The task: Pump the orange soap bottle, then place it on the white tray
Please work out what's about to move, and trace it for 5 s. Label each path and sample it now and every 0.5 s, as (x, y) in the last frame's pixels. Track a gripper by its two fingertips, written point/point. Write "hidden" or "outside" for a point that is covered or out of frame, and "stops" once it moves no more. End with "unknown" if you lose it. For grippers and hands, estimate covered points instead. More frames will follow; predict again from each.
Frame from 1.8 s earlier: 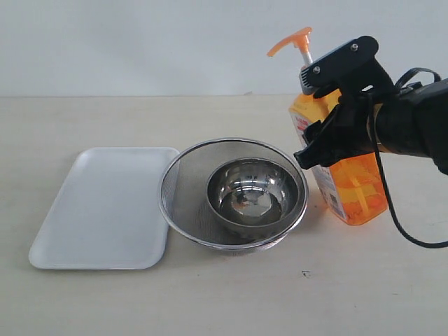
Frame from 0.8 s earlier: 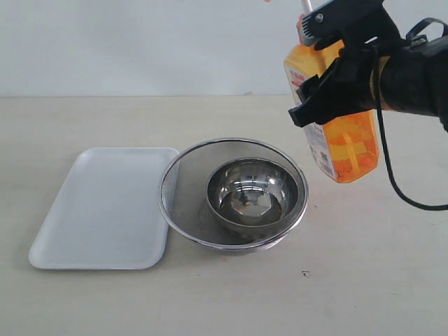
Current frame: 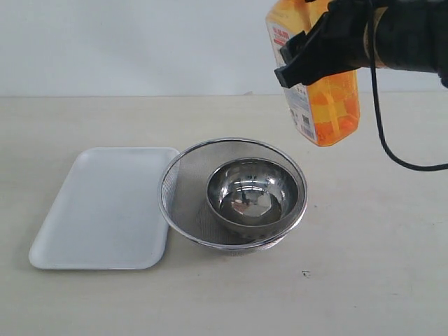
orange soap pump bottle: (313, 66) (294, 65) (268, 61) (225, 53) (206, 57) (183, 60) (134, 69) (96, 77) (73, 84) (50, 91) (36, 99)
robot's right gripper: (283, 47)/(326, 19) (272, 45)/(314, 20) (241, 28)/(282, 3) (194, 24)/outside (172, 26)/outside (148, 21)/outside (114, 34)/(159, 7) (48, 56)/(96, 23) (9, 70)/(60, 34) outside/(40, 36) outside/(35, 45)

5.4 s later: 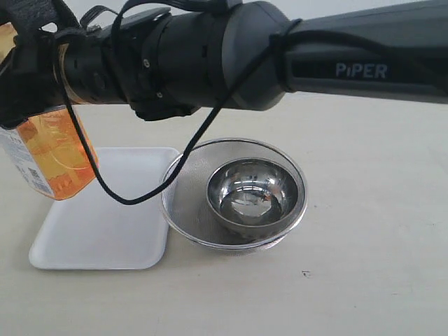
orange soap pump bottle: (28, 106) (28, 104) (52, 112) (75, 139) (80, 139) (80, 139) (80, 139) (88, 146) (93, 152) stops
robot's right gripper: outside/(27, 57) outside/(24, 56) (8, 97)/(50, 64) (35, 132)/(73, 101) (41, 131)/(78, 101) (42, 130)/(79, 100) (43, 127)/(82, 99) (45, 124)/(85, 98) (40, 114)/(90, 86) (39, 112)/(90, 86) (27, 110)/(81, 84)

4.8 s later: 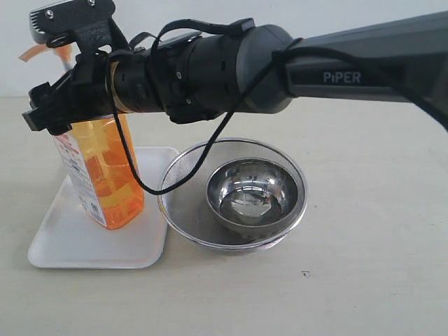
robot's right gripper: (33, 107)/(86, 81) (13, 106)/(65, 75) (10, 97)/(66, 68) (40, 98)/(97, 68) (78, 108)/(133, 75) (97, 110)/(152, 78) (98, 111)/(152, 77) (120, 119)/(172, 84) (132, 119)/(183, 84) (131, 117)/(182, 86) (153, 104)/(154, 104)

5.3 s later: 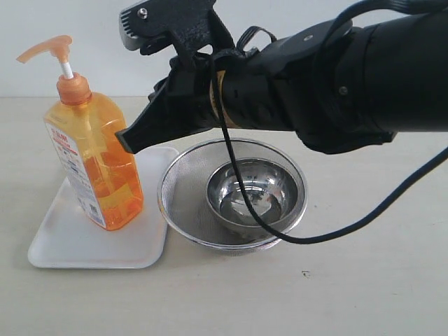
robot's right gripper: (152, 100)/(152, 100) (135, 83)/(135, 83) (141, 81)/(141, 81) (142, 81)/(142, 81) (142, 81)/(142, 81) (139, 83)/(139, 83) (139, 83)/(139, 83) (143, 80)/(143, 80) (146, 77)/(146, 77) (147, 77)/(147, 77) (152, 72)/(152, 72)

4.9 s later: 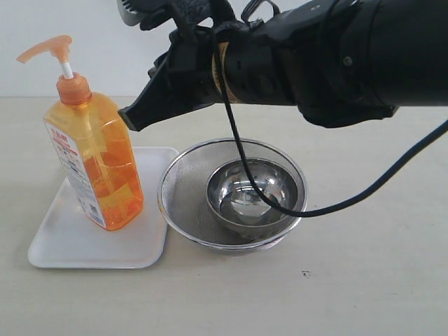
robot's right gripper: (151, 74)/(151, 74) (143, 63)/(143, 63) (140, 65)/(140, 65) (138, 66)/(138, 66) (138, 66)/(138, 66) (130, 72)/(130, 72) (124, 77)/(124, 77) (121, 78)/(121, 78) (125, 76)/(125, 76) (146, 68)/(146, 68) (166, 106)/(166, 106)

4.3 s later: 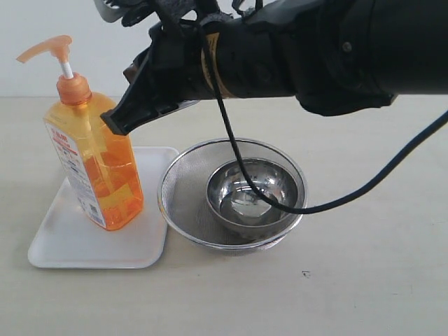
robot's left gripper: outside outside outside (29, 127)/(31, 127) (32, 127)/(34, 127) (32, 127)/(34, 127) (46, 138)/(48, 138) (46, 131)/(48, 132) (49, 122)/(51, 122) (56, 123)/(58, 123) (57, 117)/(59, 117)
robot's right gripper: (126, 75)/(126, 75) (164, 80)/(164, 80) (152, 92)/(152, 92) (146, 112)/(147, 112) (133, 120)/(133, 120) (125, 114)/(125, 114) (121, 116)/(121, 116) (120, 122)/(120, 122) (116, 127)/(116, 127) (112, 131)/(112, 130) (109, 133)/(109, 133)

